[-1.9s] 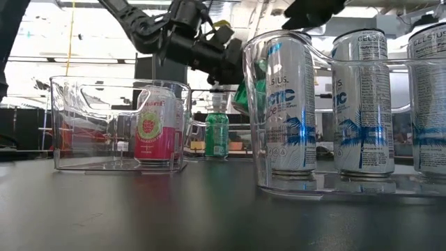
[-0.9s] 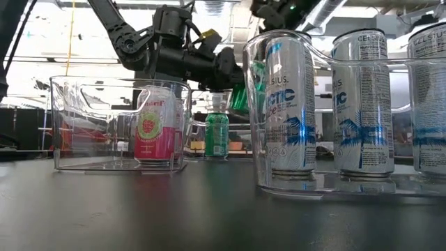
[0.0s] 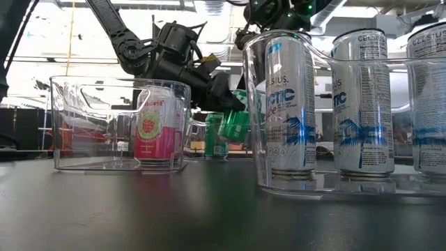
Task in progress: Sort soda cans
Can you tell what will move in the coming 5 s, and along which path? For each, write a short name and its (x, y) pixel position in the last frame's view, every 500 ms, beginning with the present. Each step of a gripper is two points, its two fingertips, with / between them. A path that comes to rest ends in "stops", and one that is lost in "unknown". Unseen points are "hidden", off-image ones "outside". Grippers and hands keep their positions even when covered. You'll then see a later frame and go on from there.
green Sprite can: (239, 116) (238, 126) (245, 133) (246, 133) (251, 134) stops
left gripper: (245, 108)/(238, 111) (241, 120)/(234, 121) (248, 105)/(240, 108) (248, 105)/(240, 107) (248, 101)/(243, 103) (247, 98)/(244, 100) (242, 96)/(239, 98) (239, 98)/(237, 101) (234, 73)/(224, 77) (227, 45)/(219, 54) (224, 30)/(217, 38)
right gripper: (254, 85)/(262, 85) (227, 100)/(254, 105) (234, 111)/(260, 109) (235, 110)/(261, 109) (244, 110)/(263, 109) (251, 109)/(266, 109) (258, 109)/(271, 109) (255, 106)/(271, 106) (251, 55)/(263, 56) (327, 13)/(350, 20) outside

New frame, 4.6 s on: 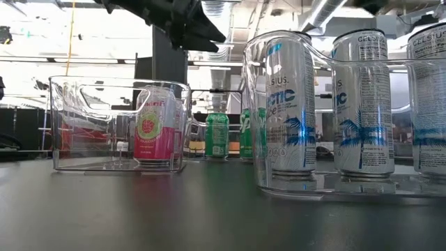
left gripper: (226, 39)/(218, 50) (223, 28)/(217, 35) (220, 17)/(216, 20) (225, 21)/(219, 30) (244, 9)/(230, 42) (242, 7)/(232, 34) (233, 29)/(229, 32) (233, 27)/(229, 31) (234, 20)/(230, 24) (234, 13)/(231, 17) (234, 9)/(231, 13)

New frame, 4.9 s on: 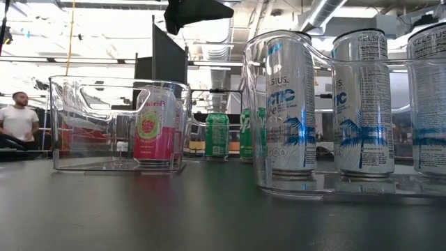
left gripper: (234, 12)/(231, 16) (233, 0)/(230, 2) (231, 0)/(227, 0) (231, 0)/(227, 0) (231, 0)/(227, 0) (229, 2)/(225, 2) (218, 11)/(214, 13) (207, 19)/(204, 23) outside outside outside

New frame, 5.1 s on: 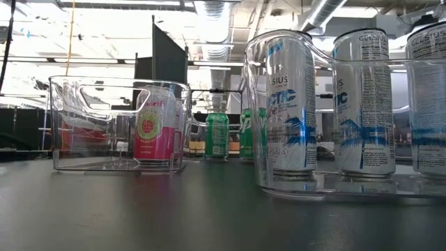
pink and white Spindrift can: hidden hidden hidden hidden (1, 52) (57, 30) (113, 8) (119, 53) (126, 97) (127, 116) (129, 126)
clear plastic bin: (121, 124) (121, 124) (121, 124) (121, 124) (121, 124) (121, 124) (121, 124) (121, 124) (121, 124) (114, 125) (111, 125)
left gripper: outside outside (0, 71)/(0, 64) (0, 94)/(0, 87) (4, 108)/(0, 101) outside outside outside (135, 109)/(116, 105) (132, 114)/(113, 108) (133, 116)/(113, 110)

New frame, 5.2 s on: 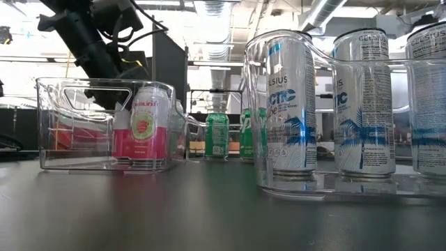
left gripper: (135, 116)/(114, 111) (120, 75)/(108, 74) (109, 42)/(104, 44) outside outside outside outside outside outside outside (163, 23)/(149, 27)

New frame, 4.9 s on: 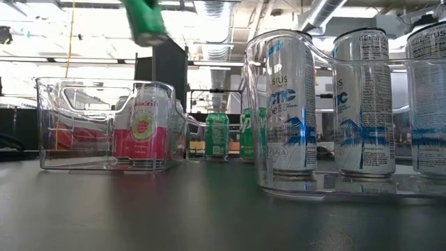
green Sprite can: (144, 17) (189, 67) (208, 89) (204, 97) (204, 111) (204, 124) (205, 131) stops
left gripper: (153, 10)/(139, 14) (199, 69)/(186, 71) (217, 92)/(205, 94) (211, 102)/(201, 102) (210, 115)/(201, 115) (210, 129)/(202, 128) (209, 135)/(202, 133) (205, 128)/(200, 127) (177, 82)/(173, 81) (138, 31)/(134, 28) outside

